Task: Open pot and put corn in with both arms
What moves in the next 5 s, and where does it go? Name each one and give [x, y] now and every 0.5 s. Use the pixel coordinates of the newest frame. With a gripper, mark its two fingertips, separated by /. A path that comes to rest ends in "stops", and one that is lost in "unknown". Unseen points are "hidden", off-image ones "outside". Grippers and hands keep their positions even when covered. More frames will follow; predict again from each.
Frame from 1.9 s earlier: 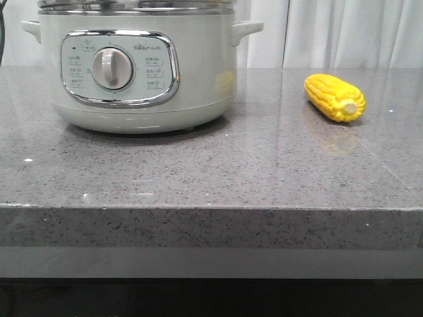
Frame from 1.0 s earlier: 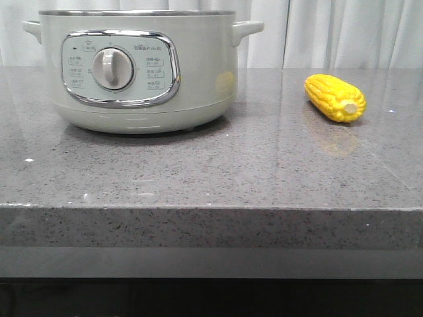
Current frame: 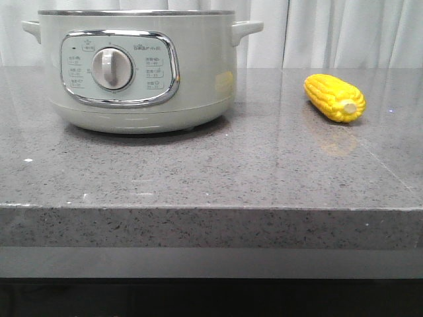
robot's right gripper: outside [346, 39]/[392, 43] [316, 89]/[354, 92] [322, 89]/[349, 90] outside outside outside [150, 12]/[179, 15] [145, 8]/[184, 14] outside outside

